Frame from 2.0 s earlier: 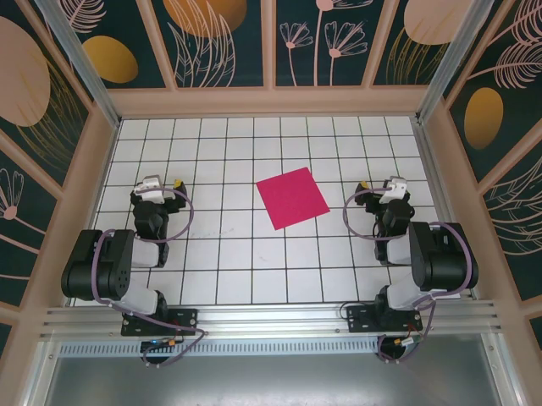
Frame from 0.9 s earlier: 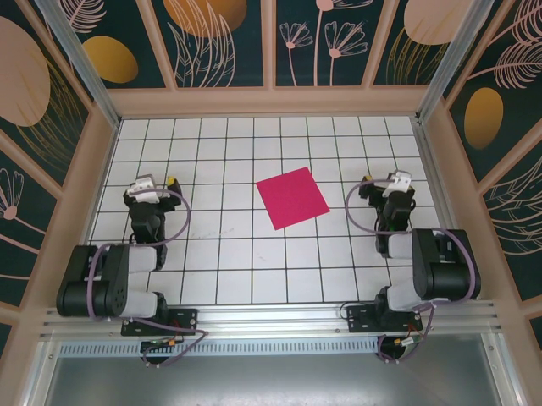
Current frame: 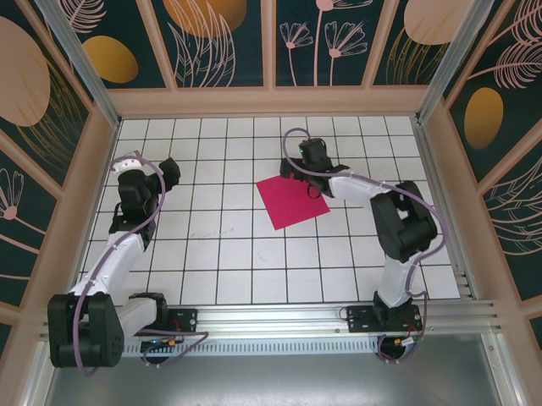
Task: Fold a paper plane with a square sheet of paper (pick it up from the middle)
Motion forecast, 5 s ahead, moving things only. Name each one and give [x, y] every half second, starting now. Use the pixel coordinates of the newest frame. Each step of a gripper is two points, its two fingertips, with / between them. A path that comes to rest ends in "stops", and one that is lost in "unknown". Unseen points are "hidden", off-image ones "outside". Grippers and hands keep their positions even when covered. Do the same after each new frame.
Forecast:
red square paper sheet: [293, 198] [293, 198] [296, 212] [300, 225] [300, 225] [299, 222] [289, 213] [279, 203] [280, 200] [286, 201] [287, 201]
robot's left gripper: [141, 174]/[167, 161] [147, 174]/[173, 162] [146, 176]/[172, 163] [146, 177]/[172, 165] [146, 178]/[172, 166] [145, 178]/[172, 165] [163, 181]/[186, 170] [198, 184]/[216, 174] [215, 185]/[232, 176] [223, 187]/[239, 178] [243, 187]/[255, 180]
robot's right gripper: [288, 166]/[314, 169] [273, 183]/[297, 183] [280, 209]/[306, 207] [286, 219]/[314, 217] [287, 223]/[314, 222] [290, 222]/[312, 221] [276, 205]/[283, 206] [270, 194]/[275, 196] [280, 196]/[295, 200] [285, 195]/[303, 198] [287, 197]/[304, 199]

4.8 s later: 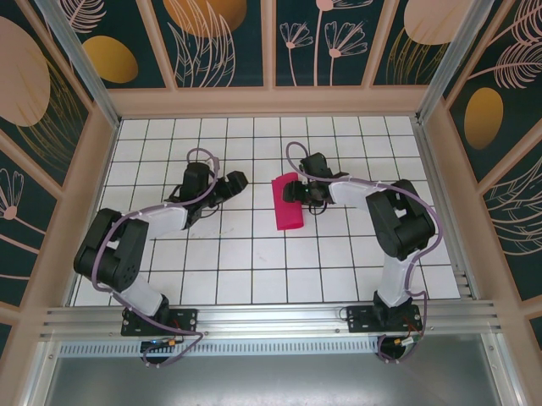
robot's left gripper: [232, 188]/[246, 179] [254, 188]/[263, 182] [261, 182]/[265, 179] [266, 184]/[269, 182] [268, 184]/[271, 182] [266, 186]/[269, 184] [273, 187]/[275, 186] stops

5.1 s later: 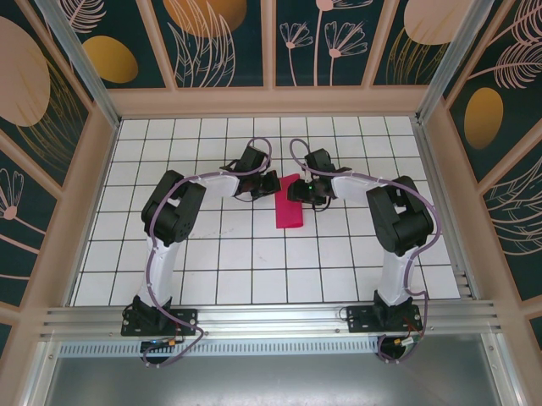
robot's right gripper: [291, 198]/[304, 199] [293, 199]/[304, 200] [294, 191]/[303, 192] [289, 198]/[290, 198] [293, 200]/[294, 200] [296, 204]/[297, 204] [303, 214]/[304, 214] [293, 205]/[294, 206] [298, 219]/[299, 219] [299, 207]/[299, 207] [291, 192]/[291, 193]

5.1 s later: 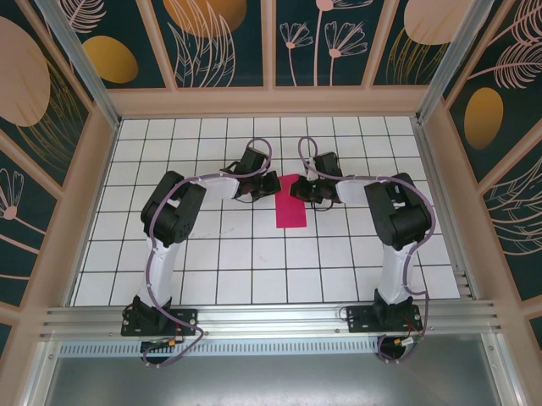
red square paper sheet: [290, 201] [290, 201] [291, 201] [291, 201] [291, 201] [291, 201] [291, 201] [291, 201] [290, 201] [289, 201] [273, 198]
robot's left gripper: [276, 189]/[277, 189] [276, 189]/[277, 189] [276, 189]/[277, 189] [276, 190]/[277, 190] [276, 190]/[277, 190] [276, 190]/[277, 190] [276, 190]/[277, 190] [276, 190]/[277, 189] [276, 190]/[277, 189] [277, 188]/[277, 187] [241, 173]/[245, 171]
robot's right gripper: [291, 192]/[291, 192] [300, 197]/[301, 197] [294, 181]/[294, 181] [294, 185]/[294, 185] [298, 180]/[298, 180] [296, 176]/[296, 176] [304, 171]/[304, 171] [291, 190]/[291, 190] [299, 211]/[299, 211] [300, 221]/[300, 221] [269, 216]/[269, 216]

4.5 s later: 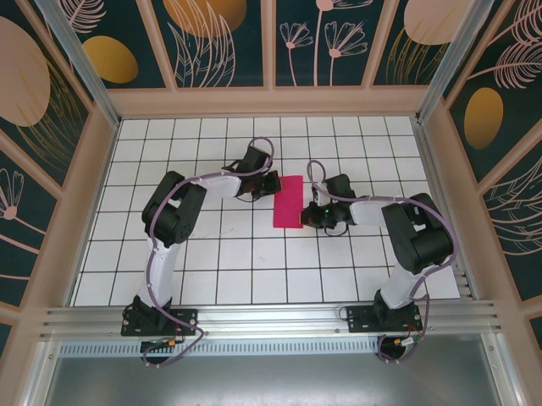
red square paper sheet: [289, 201] [273, 198] [257, 195] [260, 197] [268, 204] stops
robot's left gripper: [277, 188]/[277, 188] [242, 173]/[246, 171] [243, 193]/[245, 192] [257, 203]/[258, 202] [259, 214]/[259, 214] [263, 213]/[264, 213] [264, 214]/[264, 214] [265, 214]/[266, 214] [265, 216]/[265, 216] [264, 216]/[265, 216] [267, 211]/[268, 211]
robot's right gripper: [301, 221]/[301, 221] [269, 216]/[270, 216] [271, 191]/[271, 191] [269, 185]/[269, 185] [284, 197]/[284, 197] [285, 198]/[285, 198] [278, 207]/[278, 207] [274, 210]/[274, 210] [275, 210]/[276, 210] [298, 196]/[298, 197] [290, 193]/[290, 193]

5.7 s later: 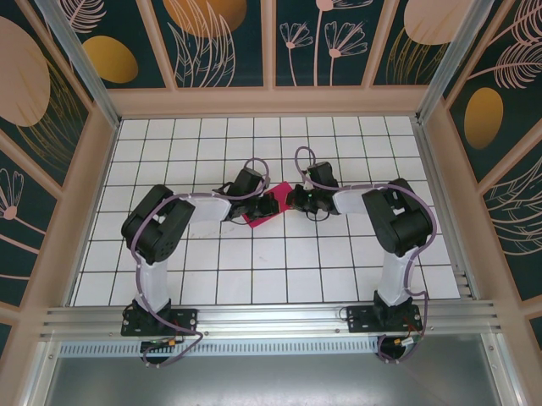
robot's left gripper: [277, 210]/[278, 210] [277, 211]/[278, 211] [265, 225]/[265, 225] [258, 228]/[258, 228] [265, 215]/[266, 215] [261, 223]/[262, 223] [254, 231]/[254, 231] [262, 217]/[263, 216] [260, 223]/[261, 222] stops
robot's right gripper: [287, 202]/[287, 202] [287, 202]/[287, 202] [287, 202]/[287, 202] [287, 202]/[287, 202] [287, 202]/[287, 202] [287, 202]/[287, 202] [287, 202]/[287, 202] [286, 201]/[287, 201] [274, 206]/[274, 206] [280, 206]/[280, 206] [304, 187]/[305, 187]

